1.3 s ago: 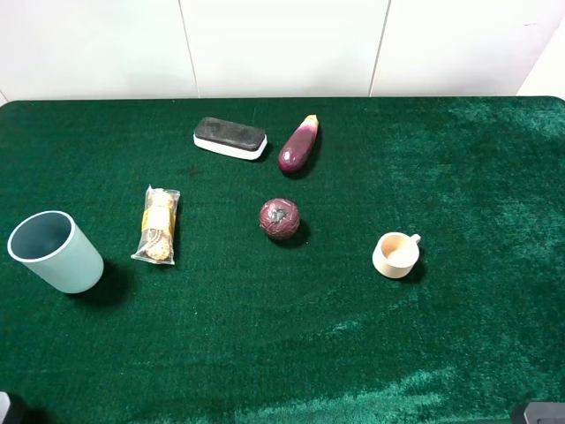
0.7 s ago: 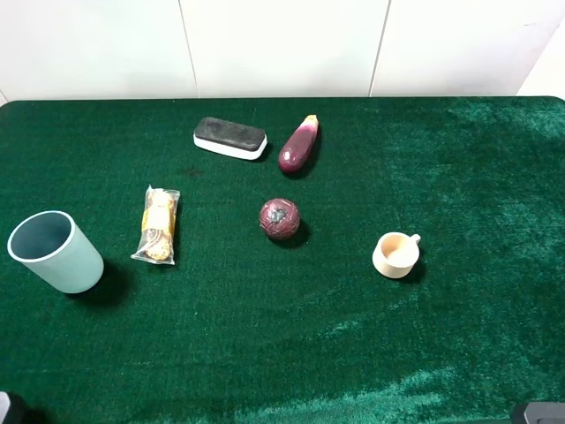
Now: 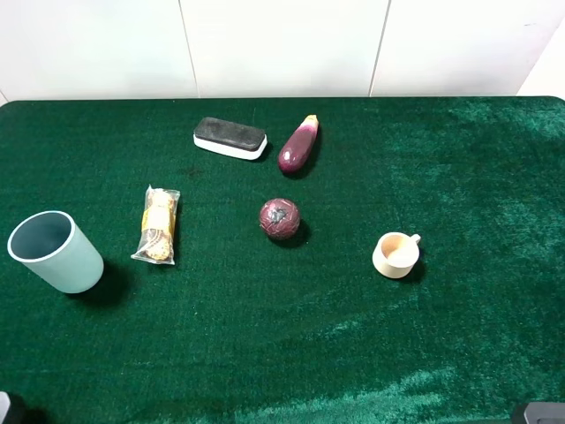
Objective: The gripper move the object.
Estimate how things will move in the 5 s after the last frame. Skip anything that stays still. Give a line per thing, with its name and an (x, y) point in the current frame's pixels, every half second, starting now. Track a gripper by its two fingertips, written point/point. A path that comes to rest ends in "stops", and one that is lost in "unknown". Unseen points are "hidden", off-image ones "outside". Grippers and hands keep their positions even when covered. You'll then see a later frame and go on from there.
black robot gripper: outside outside outside outside outside outside outside outside (83, 283)/(60, 232) (91, 285)/(68, 234) (100, 287)/(76, 237)

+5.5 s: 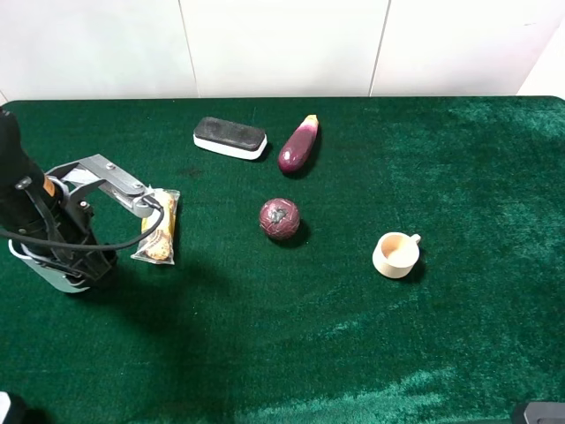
light blue cup: (56, 252) (62, 250) (63, 250) (52, 241) (52, 223) (84, 181) (139, 147) (227, 125) (295, 136) (333, 159) (338, 177)
black robot gripper: (103, 284)/(81, 242) (99, 278)/(83, 248) (99, 277)/(83, 248) (86, 264)/(70, 235) (85, 242)/(68, 214) (123, 197)/(99, 170) (177, 166)/(149, 140) (260, 148)/(232, 123) (322, 161)/(295, 136) (355, 185)/(330, 160) (358, 203)/(334, 178)

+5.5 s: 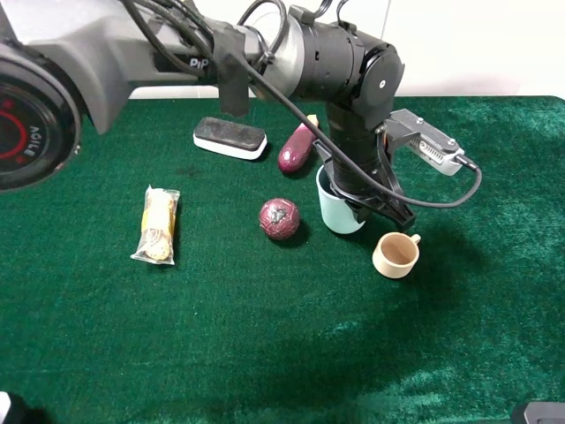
black robot gripper: (361, 222)/(337, 197) (372, 228)/(337, 194) (384, 234)/(336, 191) (395, 229)/(339, 179) (405, 211)/(347, 159) (388, 150)/(321, 101) (345, 99)/(272, 52) (221, 113)/(149, 71) (91, 147)/(18, 117) outside outside

